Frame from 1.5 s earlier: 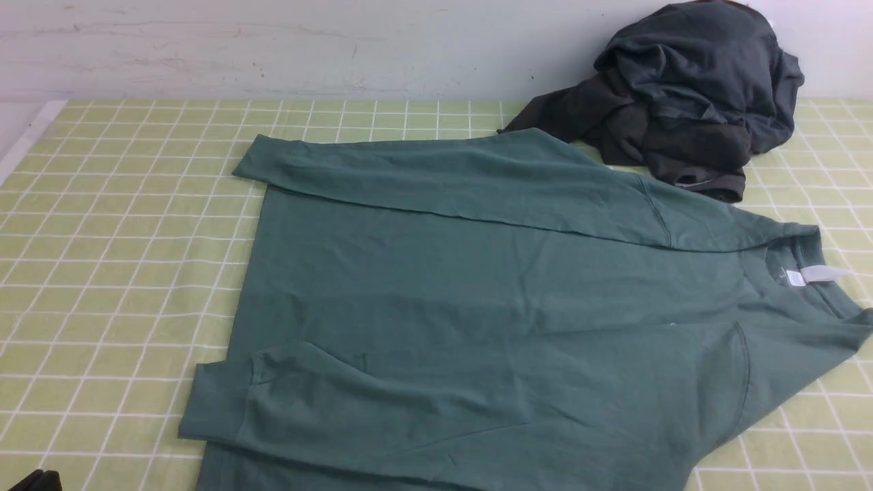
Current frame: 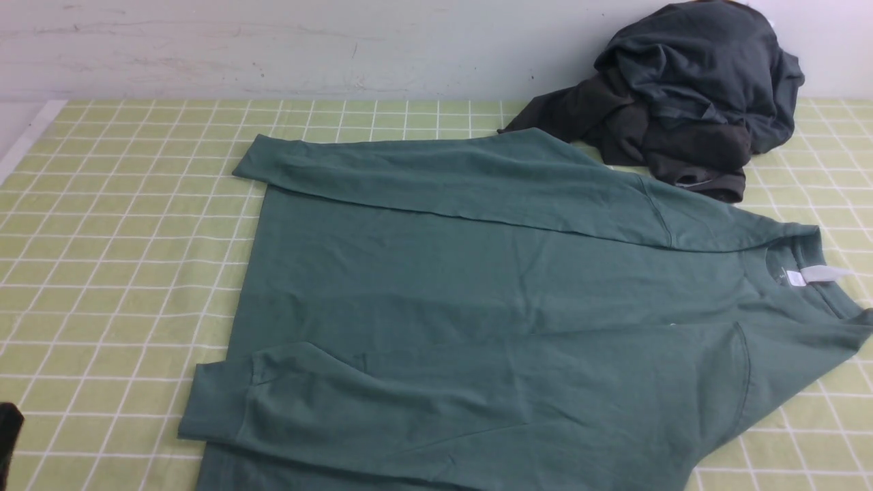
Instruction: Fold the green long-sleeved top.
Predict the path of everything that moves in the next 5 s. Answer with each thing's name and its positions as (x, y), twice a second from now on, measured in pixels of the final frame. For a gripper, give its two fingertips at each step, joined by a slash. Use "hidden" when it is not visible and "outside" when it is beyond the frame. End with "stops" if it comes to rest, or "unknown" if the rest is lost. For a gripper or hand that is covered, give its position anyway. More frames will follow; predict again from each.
robot's left gripper: (13, 426)/(13, 426) outside (189, 377)/(196, 377) (197, 385)/(241, 387) (188, 379)/(220, 381) (213, 378)/(220, 378) (250, 185)/(251, 185) (243, 220)/(254, 223) (222, 166)/(255, 162) (253, 152)/(255, 152) (262, 96)/(265, 97)
robot's right gripper: outside outside (845, 397)/(845, 397) (740, 415)/(740, 415) (737, 413)/(737, 413) (731, 413)/(731, 413) (731, 411)/(731, 411) (735, 399)/(735, 399) (734, 395)/(734, 395) (737, 393)/(737, 393) (739, 404)/(739, 404)

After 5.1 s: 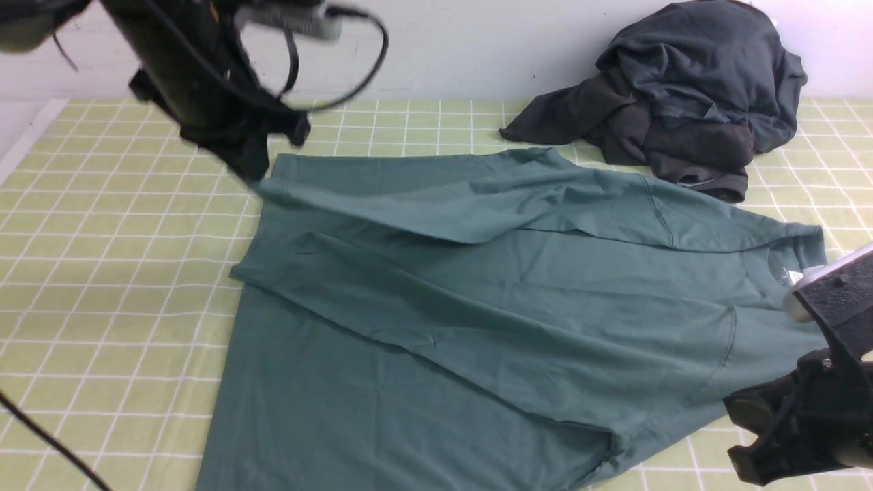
green long-sleeved top: (499, 325) (499, 325) (499, 325) (499, 325) (500, 324) (502, 321) (502, 321) (502, 319) (505, 312) (510, 290) (510, 289)
robot's left gripper: (252, 174)/(254, 175) (227, 346)/(240, 350) (198, 369)/(228, 392) outside (221, 485)/(221, 486) (203, 478)/(203, 479) (208, 482)/(209, 483) (210, 483)/(210, 484) (216, 439)/(216, 440) (198, 365)/(199, 365) (197, 364)/(197, 365)
robot's right gripper: (740, 408)/(740, 408) (740, 444)/(740, 444) (748, 427)/(748, 427) (741, 427)/(741, 427) (743, 418)/(743, 418) (717, 428)/(723, 401) (753, 437)/(740, 403) (740, 416)/(733, 392) (763, 372)/(763, 372) (763, 380)/(765, 368) (756, 409)/(752, 381)

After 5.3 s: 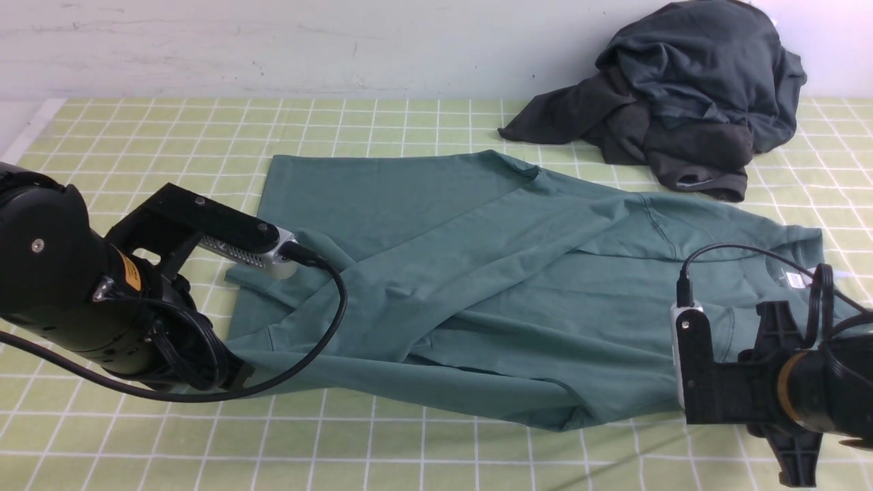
green long-sleeved top: (510, 289) (510, 289) (510, 290) (510, 291) (510, 291) (510, 291) (510, 291) (510, 291) (511, 285) (510, 285) (502, 274)
robot's left gripper: (197, 364)/(197, 365) (197, 364)/(198, 364) (197, 364)/(197, 365) (200, 366)/(200, 366) (201, 365)/(202, 365) (202, 365)/(202, 365) (202, 365)/(203, 365) (202, 365)/(203, 365) (204, 340)/(204, 340) (232, 288)/(232, 288) (237, 268)/(237, 268)
robot's right gripper: (751, 402)/(749, 377) (733, 384)/(732, 359) (734, 415)/(733, 390) (731, 416)/(730, 391) (722, 418)/(720, 394) (729, 391)/(730, 367) (735, 398)/(736, 373) (726, 409)/(726, 389) (767, 328)/(767, 328) (748, 403)/(748, 403) (760, 404)/(760, 381)

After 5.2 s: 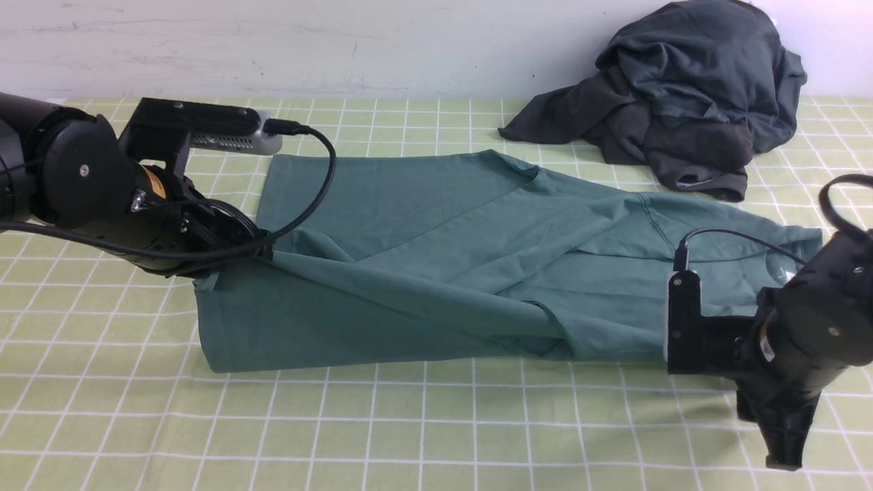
robot's left gripper: (221, 257)/(221, 257) (218, 256)/(218, 256) (217, 256)/(217, 256) (228, 223)/(228, 223) (234, 230)/(234, 230) (234, 230)/(234, 230) (234, 230)/(234, 230) (235, 196)/(235, 196) (239, 217)/(240, 217) stops
robot's right gripper: (755, 414)/(754, 389) (727, 366)/(730, 343) (751, 330)/(751, 330) (779, 295)/(779, 295) (792, 355)/(804, 333) (762, 368)/(767, 343) (759, 360)/(761, 350) (778, 259)/(778, 259) (749, 368)/(749, 366) (766, 374)/(769, 352) (756, 375)/(758, 350)

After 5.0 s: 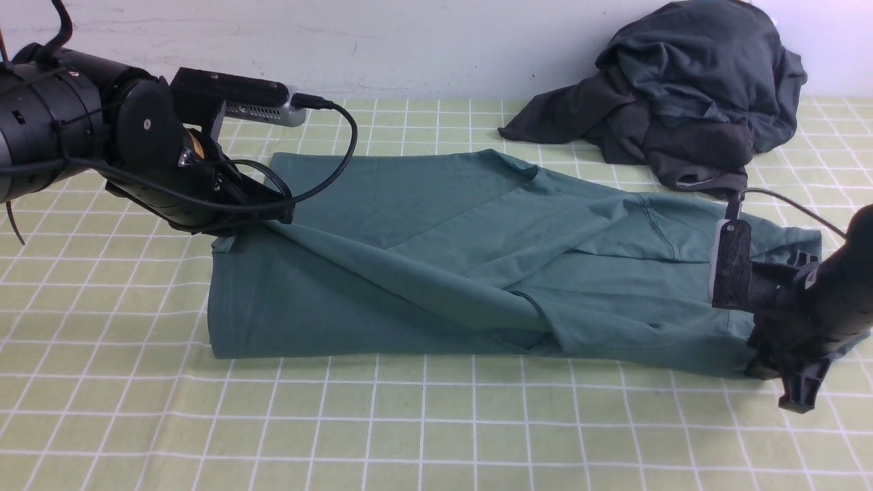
green long-sleeved top: (507, 266) (503, 263) (491, 255) (496, 235) (504, 226) (513, 217) stops
robot's left gripper: (238, 221)/(238, 221) (239, 219)/(239, 219) (240, 214)/(240, 214) (235, 132)/(235, 132) (258, 131)/(266, 131) (280, 150)/(299, 150) (339, 180)/(339, 180) (330, 198)/(330, 198) (255, 106)/(255, 106) (164, 181)/(164, 181) (78, 287)/(78, 287)
robot's right gripper: (756, 376)/(758, 351) (756, 371)/(757, 364) (764, 305)/(764, 303) (722, 190)/(723, 189) (671, 173)/(676, 169) (610, 151)/(613, 149) (523, 170)/(523, 170) (557, 80)/(559, 79) (766, 186)/(770, 186) (767, 220)/(810, 226) (772, 250)/(804, 256)

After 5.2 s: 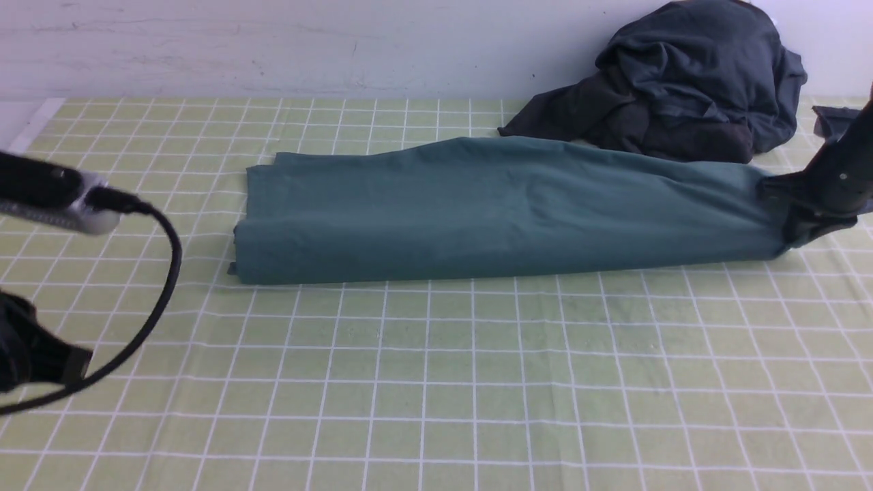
green long-sleeved top: (513, 211) (576, 190) (482, 221) stops
robot's left gripper: (38, 349)/(39, 349) (23, 400)/(23, 400) (26, 398)/(26, 398) (26, 405)/(26, 405) (32, 396)/(32, 396) (21, 387)/(22, 387) outside outside stops
robot's right gripper: (790, 243)/(797, 243) outside (397, 148)/(406, 142) (389, 111)/(416, 94) (373, 216)/(374, 216) (345, 30)/(345, 30) outside outside outside outside outside

